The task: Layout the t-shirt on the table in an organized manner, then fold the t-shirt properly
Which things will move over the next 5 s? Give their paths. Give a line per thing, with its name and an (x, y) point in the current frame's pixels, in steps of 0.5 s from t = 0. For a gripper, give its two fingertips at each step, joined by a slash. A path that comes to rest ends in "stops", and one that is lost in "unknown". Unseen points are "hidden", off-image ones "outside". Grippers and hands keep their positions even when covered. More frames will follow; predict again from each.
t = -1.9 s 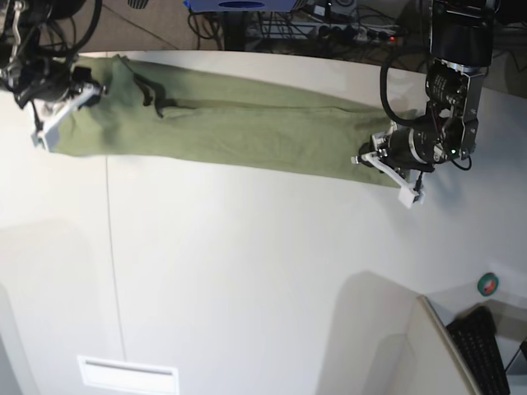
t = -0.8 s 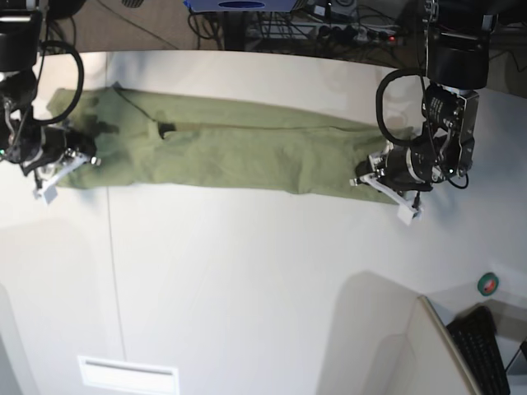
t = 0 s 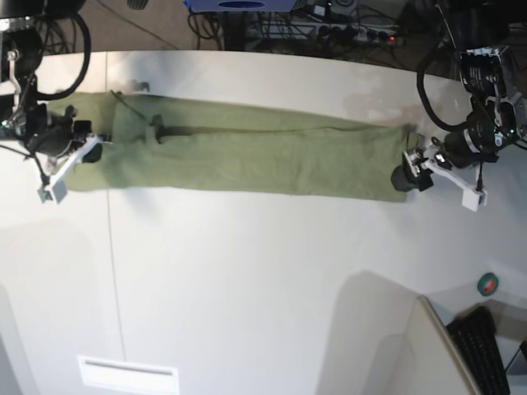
green t-shirt: (227, 151) (227, 151) (228, 150) (234, 155) (211, 150) (198, 146) (197, 146) (196, 147) (194, 147) stops
robot's left gripper: (431, 171)/(397, 185) (415, 163)/(382, 178) (400, 164)/(384, 173) (417, 184)/(415, 185) (289, 171)/(287, 171) (260, 161)/(257, 161) (254, 168)/(252, 168) (254, 168)/(251, 168) (235, 181)/(232, 181) (234, 176)/(232, 176) (229, 171)/(226, 171)
robot's right gripper: (95, 161)/(94, 161) (96, 151)/(95, 151) stops

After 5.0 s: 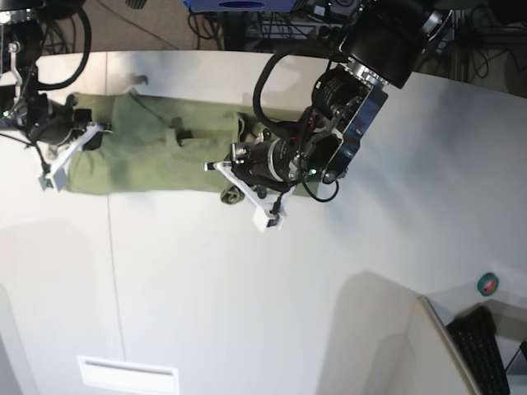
green t-shirt: (190, 146) (190, 146) (191, 146) (191, 146) (191, 145) (190, 144) (189, 143) (180, 150) (184, 159) (198, 163) (211, 164)
robot's left gripper: (229, 171)/(226, 171) (229, 169)/(226, 169) (242, 169)/(204, 170) (378, 184)/(378, 184) (384, 169)/(384, 169) (346, 171)/(345, 171) (308, 166)/(308, 166) (275, 163)/(275, 163) (272, 170)/(272, 170) (275, 173)/(275, 173) (276, 174)/(276, 174)
robot's right gripper: (95, 149)/(95, 149) (95, 149)/(95, 149) (95, 149)/(95, 149) (92, 184)/(56, 174) (88, 158)/(63, 147) (97, 156)/(73, 145) (110, 154)/(95, 147) (92, 156)/(90, 155) (120, 191)/(118, 190) (181, 185)/(178, 184) (205, 195)/(203, 194)

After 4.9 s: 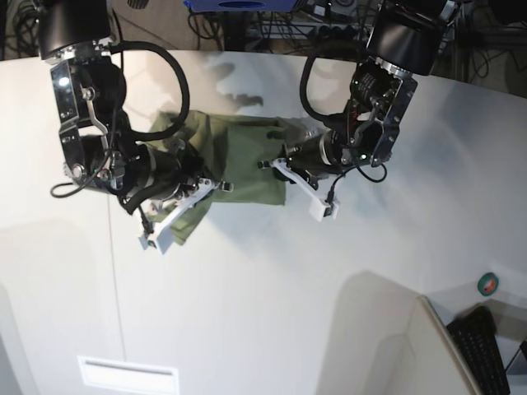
green t-shirt: (210, 165) (217, 164) (221, 163) (222, 163) (228, 162) (231, 159) (232, 158) (230, 156) (232, 155) (241, 151) (246, 148)
robot's left gripper: (277, 174)/(277, 174) (277, 174)/(277, 174) (277, 174)/(277, 174) (386, 148)/(386, 148) (441, 139)/(441, 139) (441, 140)/(441, 140) (509, 139)/(509, 139) (525, 129)/(525, 130) (522, 120)/(522, 120) (521, 122)/(521, 122) (438, 150)/(438, 150)
robot's right gripper: (206, 196)/(204, 195) (227, 183)/(224, 182) (233, 183)/(231, 183) (230, 180)/(227, 180) (236, 185)/(234, 184) (240, 175)/(237, 174) (269, 178)/(233, 172) (319, 155)/(280, 157) (232, 205)/(232, 205) (264, 158)/(264, 158) (247, 181)/(247, 181)

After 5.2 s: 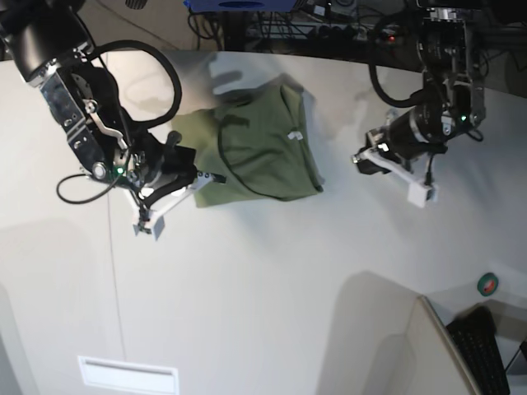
green t-shirt: (246, 148) (248, 148) (248, 144) (246, 143) (246, 143) (247, 146) (249, 151) (250, 175) (241, 173) (230, 162) (228, 166)
robot's left gripper: (362, 168)/(362, 168) (296, 167)/(296, 167) (298, 166)/(298, 166) (352, 148)/(328, 175) (333, 133)/(308, 164) (301, 138)/(271, 166) (305, 159)/(301, 161) (274, 228)/(271, 223) (207, 231)/(206, 226) (220, 211)/(219, 206) (218, 217)/(217, 213)
robot's right gripper: (186, 182)/(186, 182) (185, 166)/(185, 165) (187, 155)/(187, 155) (110, 196)/(105, 192) (132, 205)/(99, 192) (129, 198)/(96, 185) (97, 205)/(67, 188) (69, 187)/(55, 176) (90, 137)/(86, 135) (156, 148)/(156, 148) (185, 153)/(184, 152)

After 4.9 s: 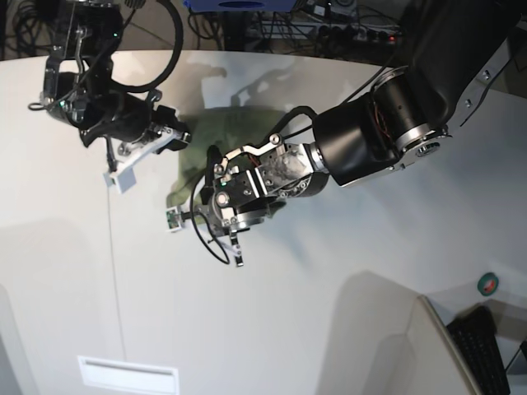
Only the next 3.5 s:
green t-shirt: (229, 166) (223, 165) (218, 163) (215, 166) (213, 171) (212, 176) stops
robot's left gripper: (219, 217)/(218, 213) (207, 217)/(206, 212) (206, 216)/(205, 211) (205, 217)/(204, 212) (190, 256)/(181, 210) (261, 257)/(261, 257) (348, 63)/(348, 63) outside
robot's right gripper: (181, 148)/(181, 148) (186, 135)/(186, 134) (175, 134)/(174, 134) (173, 148)/(172, 147) (172, 147)/(172, 147) (69, 122)/(69, 121) outside outside

